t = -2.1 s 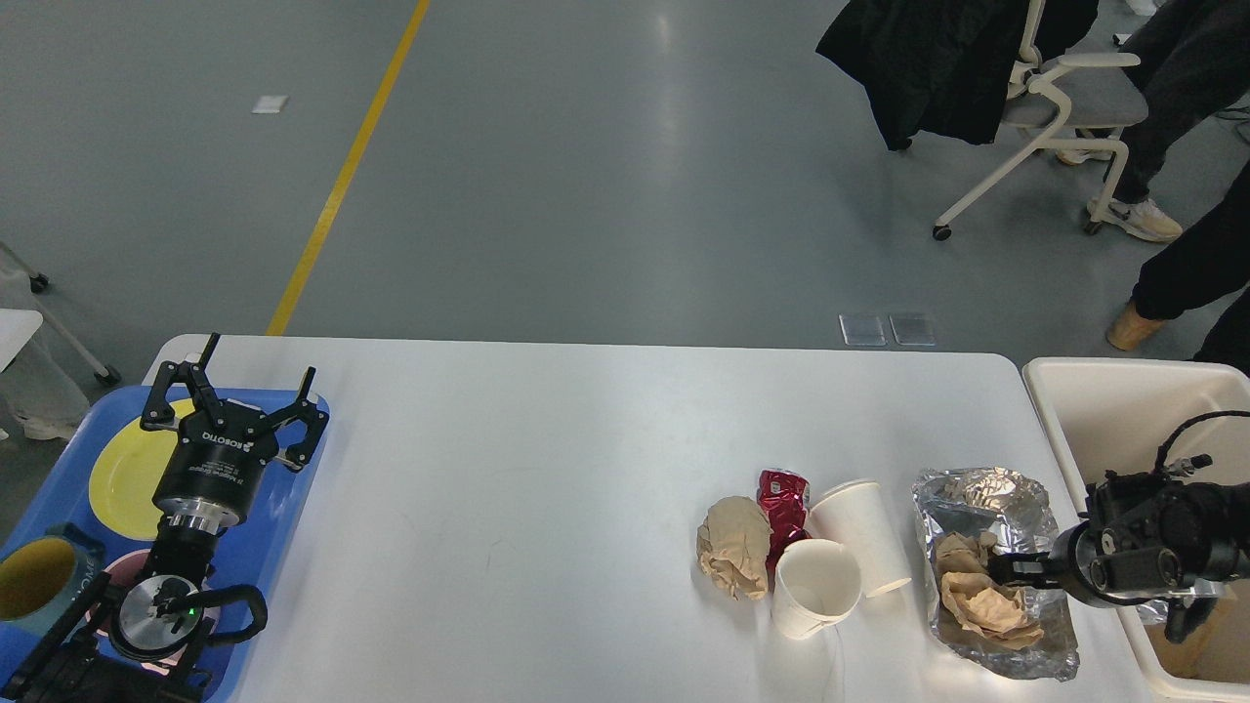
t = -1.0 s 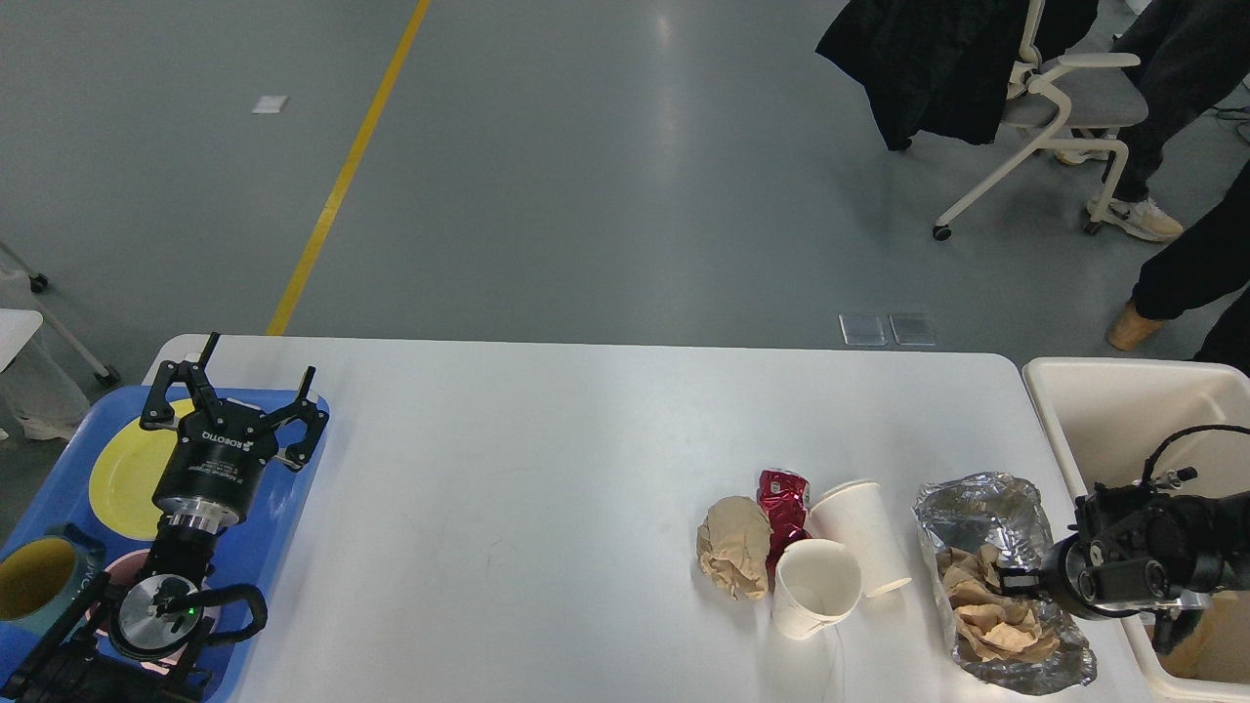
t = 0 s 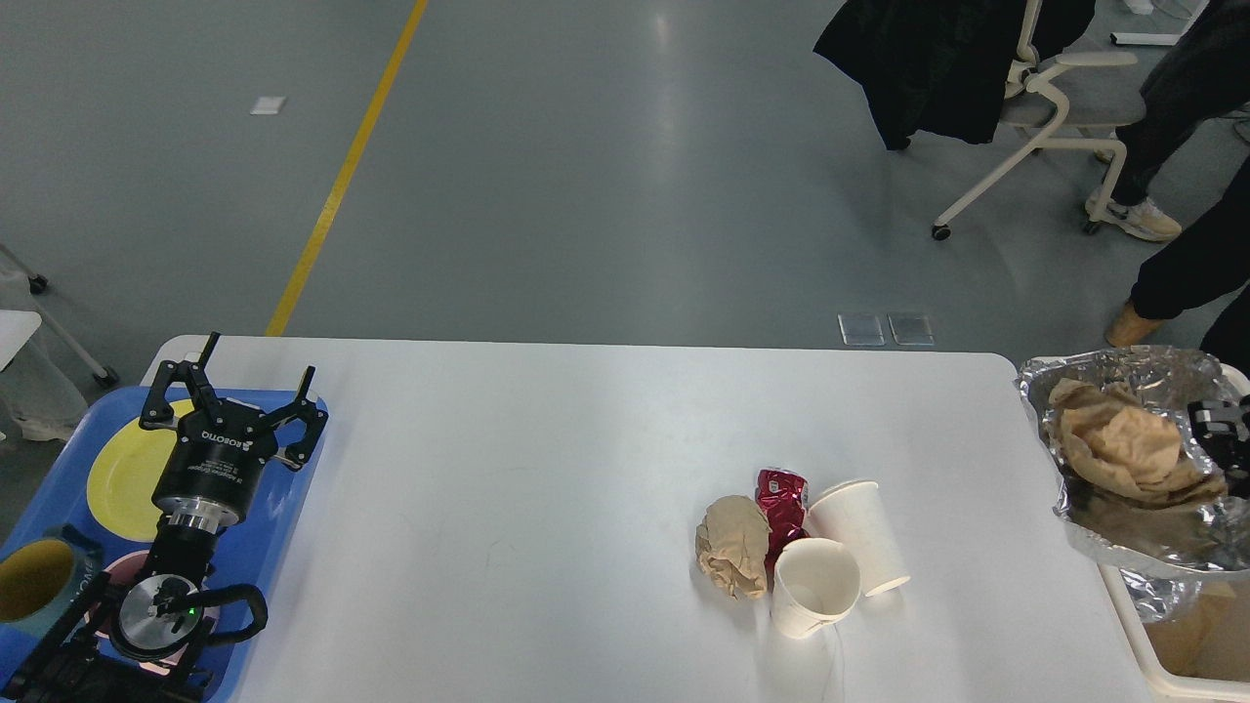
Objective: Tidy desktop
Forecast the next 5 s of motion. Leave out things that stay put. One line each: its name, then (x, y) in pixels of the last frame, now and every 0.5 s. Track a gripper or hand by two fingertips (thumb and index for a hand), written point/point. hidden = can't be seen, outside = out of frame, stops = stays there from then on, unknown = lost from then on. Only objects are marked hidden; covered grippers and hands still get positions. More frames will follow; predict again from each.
aluminium foil tray: (1144, 461) (1192, 466) (1241, 485) (1199, 523) (1176, 553) (1174, 561) stops
loosely crumpled brown napkins: (1129, 445) (1173, 452) (1234, 471) (1198, 531) (1168, 560) (1160, 556) stops
robot's right gripper: (1228, 492)/(1228, 492) outside outside outside (1220, 595)/(1220, 595) (1170, 591)/(1243, 616) (1161, 574)/outside outside (1182, 384)/outside (1052, 440)/(1183, 406) (990, 443)/(1112, 415)

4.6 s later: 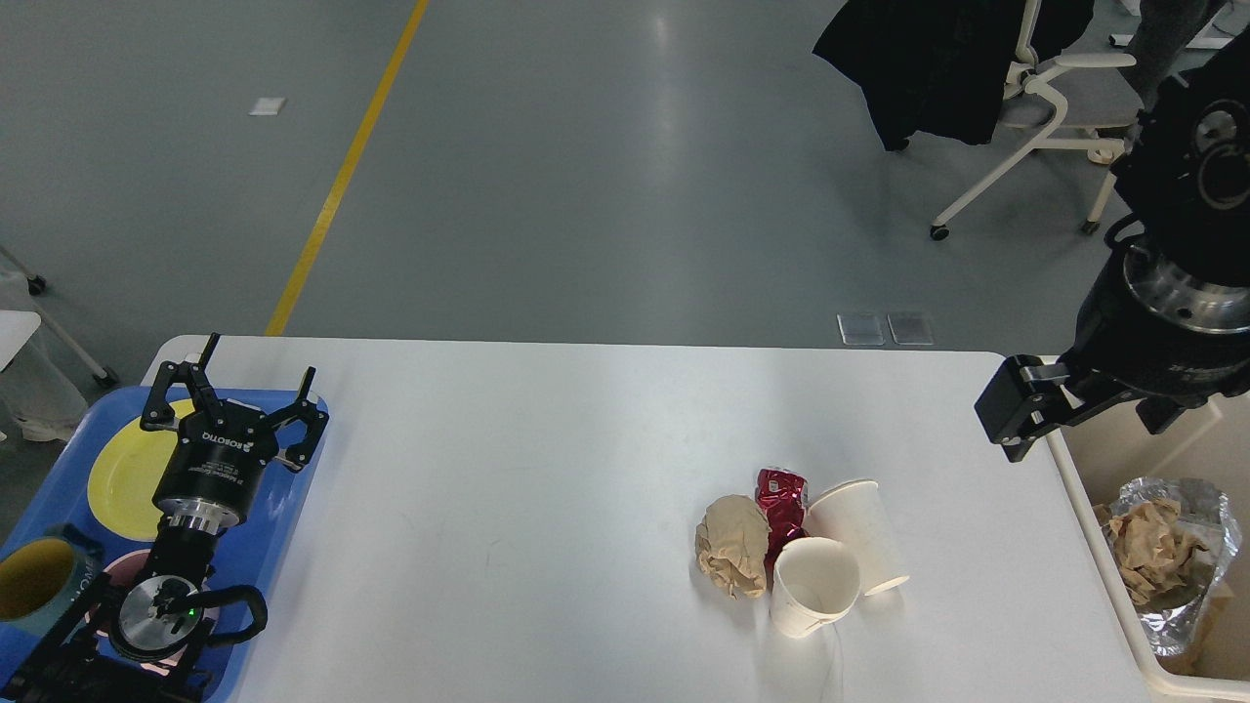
loosely crumpled brown napkins: (1158, 551) (1158, 551) (1158, 551) (1158, 551) (1158, 551) (1158, 551) (1158, 551) (1158, 551) (1158, 551) (1195, 540) (1188, 550)
white paper cup: (816, 588) (816, 588) (816, 588) (814, 590) (816, 594) (840, 594) (984, 474) (1069, 467) (1151, 526) (1215, 582) (1199, 618)
robot's right gripper: (1021, 449)/(1149, 420) (969, 448)/(1084, 420) (807, 569)/(892, 549) (813, 586)/(852, 577) (846, 590)/(846, 590) (853, 596)/(853, 596) (1027, 468)/(1027, 468) (1131, 466)/(1131, 466) (1197, 542)/(1197, 542) outside outside

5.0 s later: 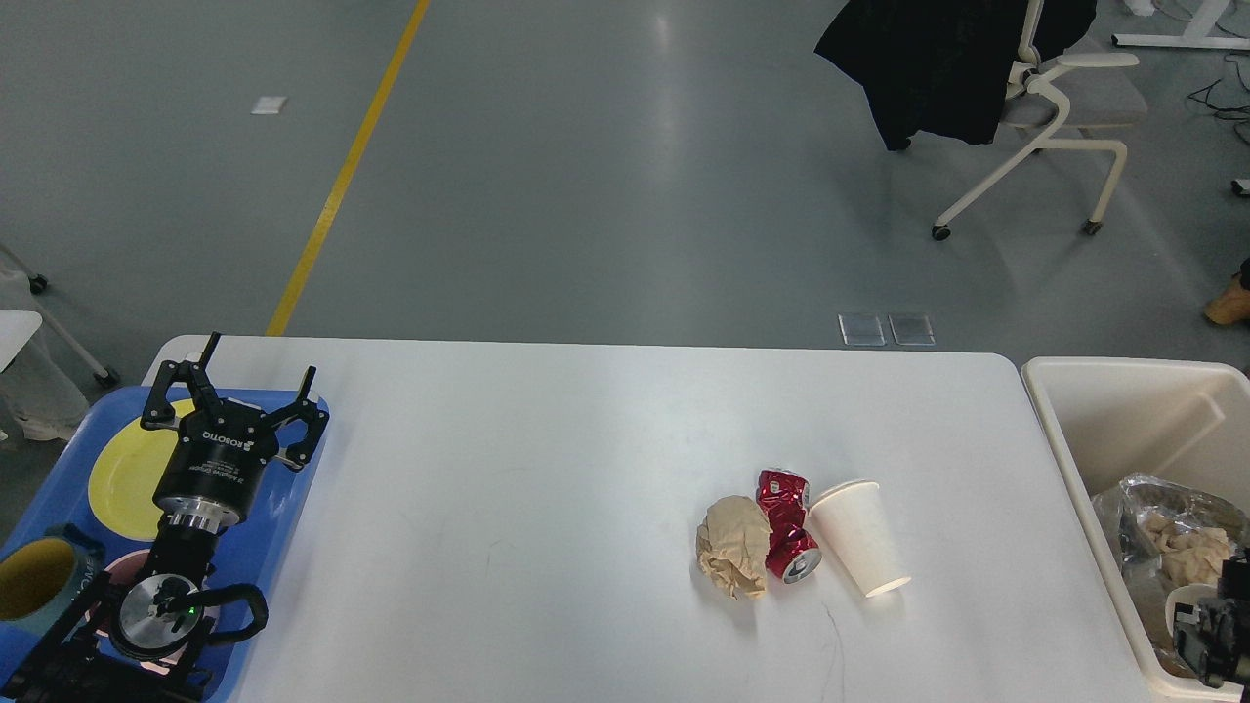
white paper cup: (1197, 621) (1185, 607) (1176, 603) (1195, 641) stops
person's left-side hand: outside outside outside outside outside outside outside outside outside (105, 31)/(99, 49) (380, 59)/(369, 72)
robot's right gripper: outside (1202, 595)/outside (1197, 582)/outside (1194, 493)/outside (1046, 397)/(1171, 377) (953, 445)/(1071, 423) (898, 451)/(994, 439) (858, 531)/(928, 509) (833, 539)/(900, 516) (832, 531)/(898, 510) (862, 528)/(862, 528)

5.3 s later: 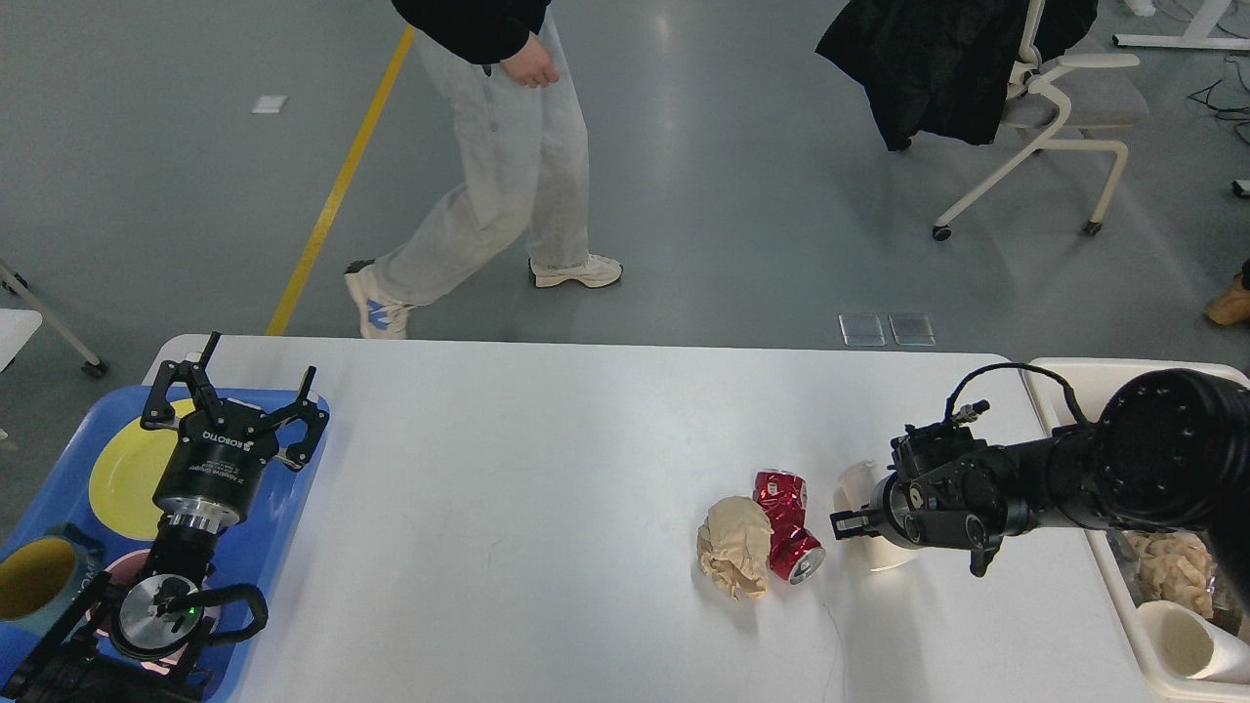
aluminium foil tray: (1176, 553) (1176, 553) (1176, 553) (1178, 546) (1187, 529) hidden hidden hidden hidden hidden hidden
loosely crumpled brown napkins: (1176, 566) (1176, 566) (1176, 566) (1184, 563) (1205, 527) hidden hidden hidden hidden hidden hidden
white paper cup: (877, 516) (891, 525) (1049, 488) hidden hidden (1234, 582) (1228, 590) (1218, 610) hidden hidden hidden
person's left-side hand: (559, 74)/(547, 84) (748, 94)/(741, 107) (1000, 168)/(993, 196) (1137, 340)/(1138, 373) (1178, 445)/(1185, 475) outside outside (1231, 187)/(1244, 207) (1182, 179)/(1195, 198) (1132, 165)/(1143, 186) (1120, 154)/(1129, 175)
robot's right gripper: (874, 527)/(874, 527) (892, 532)/(892, 532) (1045, 484)/(1045, 484) (1159, 470)/(1159, 470) outside (1240, 584)/(1240, 584) (1223, 611)/(1228, 612) (1157, 593)/outside (1176, 569)/outside (1096, 413)/(1210, 389) (1003, 431)/(1127, 403)

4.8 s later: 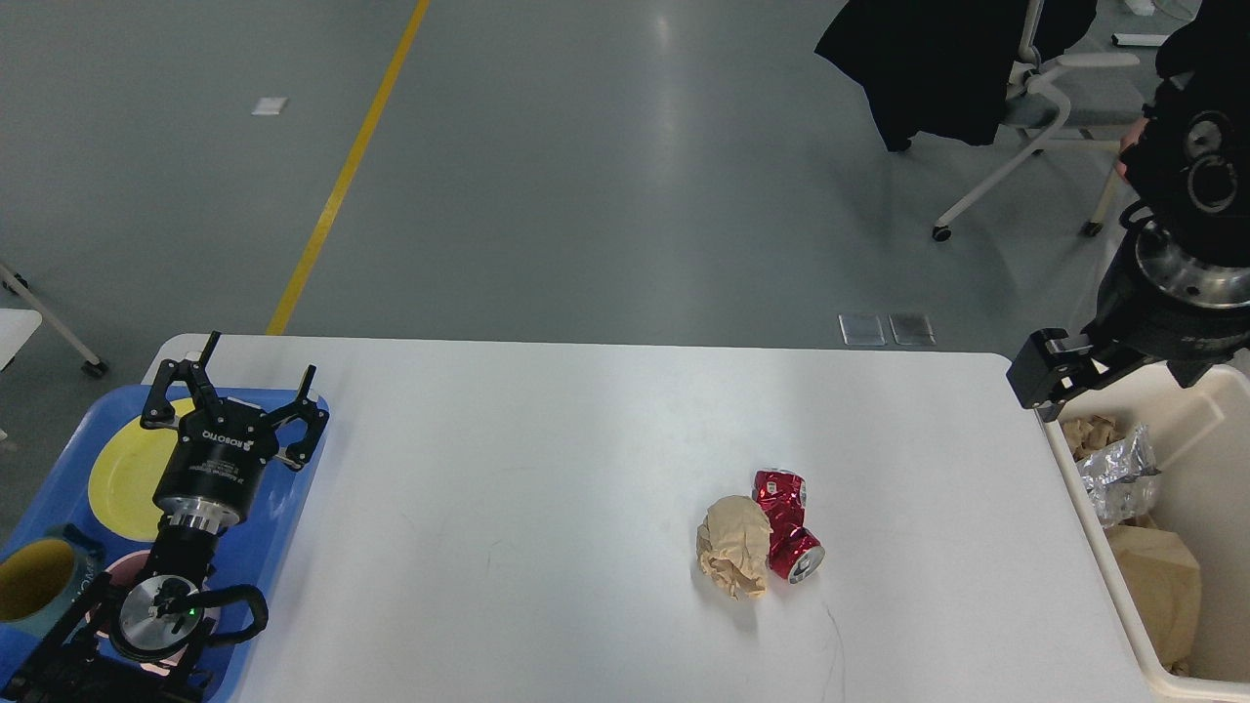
brown paper ball: (734, 547) (734, 547) (734, 547) (734, 547) (738, 546) (743, 544) (748, 542) (863, 496) (1000, 442) (1078, 420) hidden
robot's right gripper: (1053, 410)/(1177, 376) (991, 435)/(1113, 411) (804, 450)/(898, 439) (688, 521)/(766, 512) (703, 552)/(775, 540) (738, 560)/(738, 560) (740, 561)/(740, 561) (842, 473)/(842, 473) (1003, 436)/(1003, 436) (1158, 426)/(1158, 426) outside

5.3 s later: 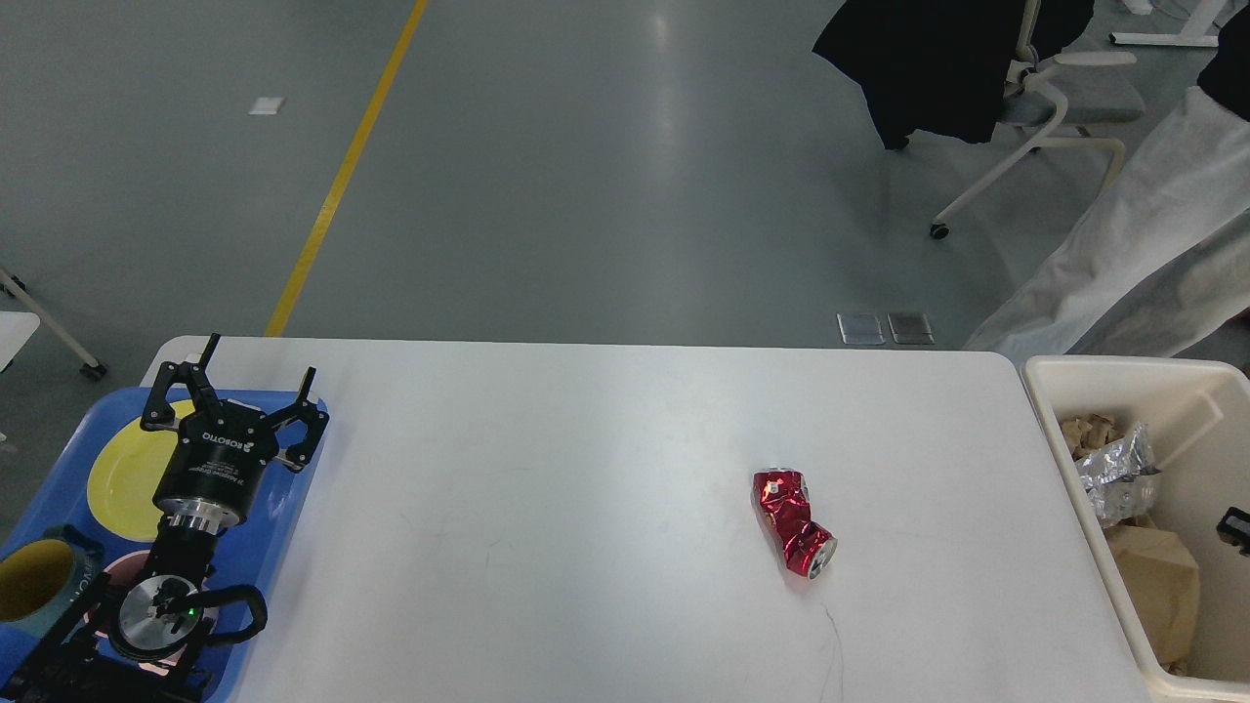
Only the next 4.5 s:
brown paper ball: hidden (1225, 582) (1226, 569) (1216, 611) hidden hidden hidden hidden hidden hidden
person's left-side hand: outside outside outside outside outside (1178, 109)/(1184, 123) outside (1236, 131)/(1242, 145) (1216, 145)/(1220, 159) (1213, 143)/(1213, 156)
robot's right gripper: outside (1198, 605)/(1198, 605) (1171, 566)/outside (1170, 566)/outside (1192, 500)/outside (1071, 419)/(1185, 403) (1032, 452)/(1160, 436) (851, 381)/(947, 367) (764, 494)/(831, 462) (786, 538)/(851, 507)

